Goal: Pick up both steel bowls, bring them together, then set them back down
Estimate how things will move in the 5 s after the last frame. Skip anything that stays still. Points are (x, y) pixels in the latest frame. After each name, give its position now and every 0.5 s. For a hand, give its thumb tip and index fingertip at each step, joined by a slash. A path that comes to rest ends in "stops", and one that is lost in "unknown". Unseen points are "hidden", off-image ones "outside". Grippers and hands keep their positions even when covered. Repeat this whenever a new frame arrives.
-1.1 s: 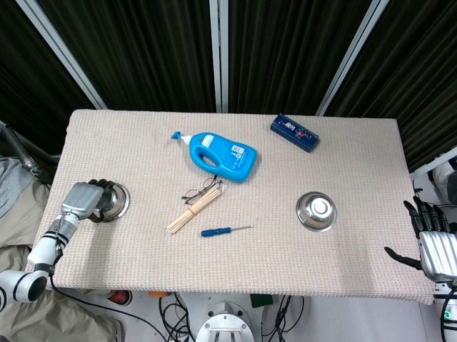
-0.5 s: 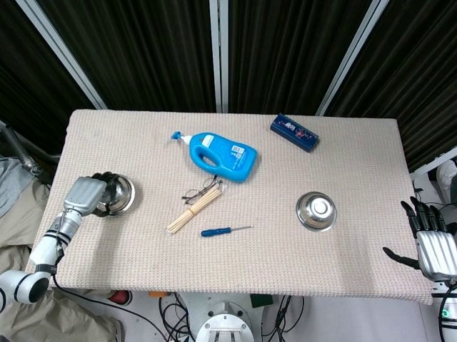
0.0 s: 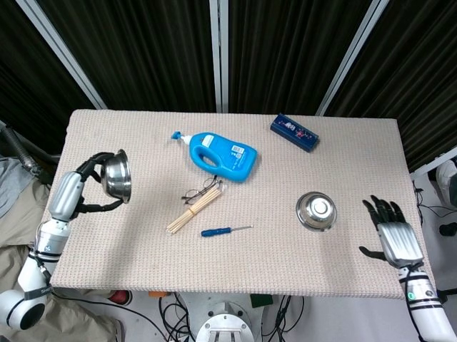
steel bowl: (117, 176) (116, 197) (114, 194) (115, 192) (123, 187) (148, 180) (177, 175) (199, 178) (209, 183) stops
steel bowl: (316, 211) (316, 211) (316, 211) (315, 206) (308, 191) (284, 174) (252, 173) (235, 178) stops
left robot hand: (122, 201)/(113, 155) (124, 224)/(117, 173) (123, 220)/(116, 170) (124, 218)/(116, 169) (131, 214)/(124, 164) (155, 207)/(149, 156) (183, 202)/(176, 151) (202, 203)/(196, 152) (208, 207)/(207, 157) (210, 209)/(208, 159) (211, 209)/(211, 160)
right robot hand: (360, 248)/(363, 201) (328, 229)/(322, 187) (318, 224)/(308, 190) (317, 219)/(311, 187) (307, 208)/(308, 171) (280, 197)/(288, 153) (252, 196)/(260, 153) (236, 200)/(241, 159) (229, 204)/(232, 163) (233, 201)/(235, 162) (235, 200)/(238, 162)

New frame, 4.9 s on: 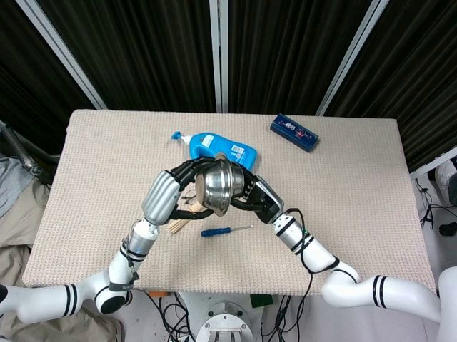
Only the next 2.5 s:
steel bowl: (215, 185) (206, 183) (182, 182) (138, 187) (128, 197) (134, 194)
steel bowl: (231, 182) (237, 178) (253, 180) (300, 194) (332, 214) (330, 214)
left robot hand: (213, 210)/(214, 161) (206, 208)/(205, 157) (181, 207)/(181, 159) (133, 208)/(137, 169) (113, 216)/(127, 180) (112, 219)/(130, 177)
right robot hand: (231, 202)/(234, 163) (242, 198)/(245, 160) (256, 202)/(257, 160) (301, 216)/(299, 172) (338, 234)/(334, 194) (339, 237)/(333, 193)

